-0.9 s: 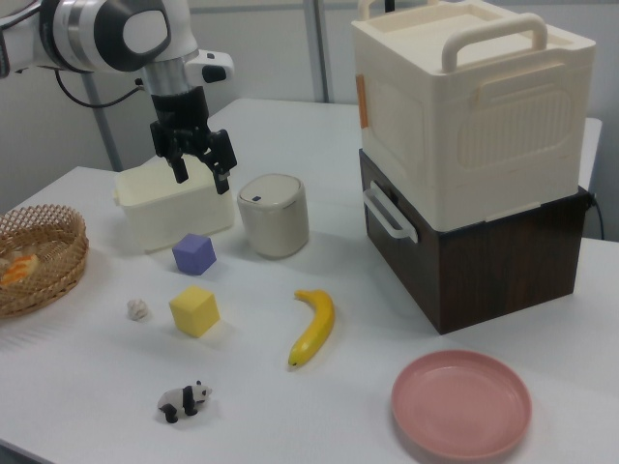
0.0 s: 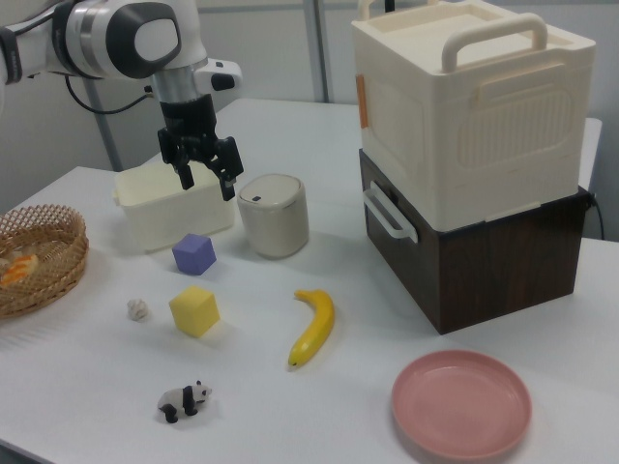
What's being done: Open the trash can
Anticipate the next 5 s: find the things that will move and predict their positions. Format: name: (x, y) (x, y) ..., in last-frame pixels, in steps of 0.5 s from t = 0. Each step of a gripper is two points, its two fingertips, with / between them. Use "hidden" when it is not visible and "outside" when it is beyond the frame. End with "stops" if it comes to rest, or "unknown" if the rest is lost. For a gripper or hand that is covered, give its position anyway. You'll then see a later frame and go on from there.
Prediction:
gripper: (229, 198)/(192, 188) (228, 197)/(191, 188) (232, 189)/(197, 181) (224, 192)/(209, 189) (223, 190)/(215, 189) (239, 176)/(232, 175) (259, 152)/(252, 150) (267, 174)/(261, 173) (270, 192)/(264, 191) (270, 192)/(264, 191) (266, 178)/(260, 177)

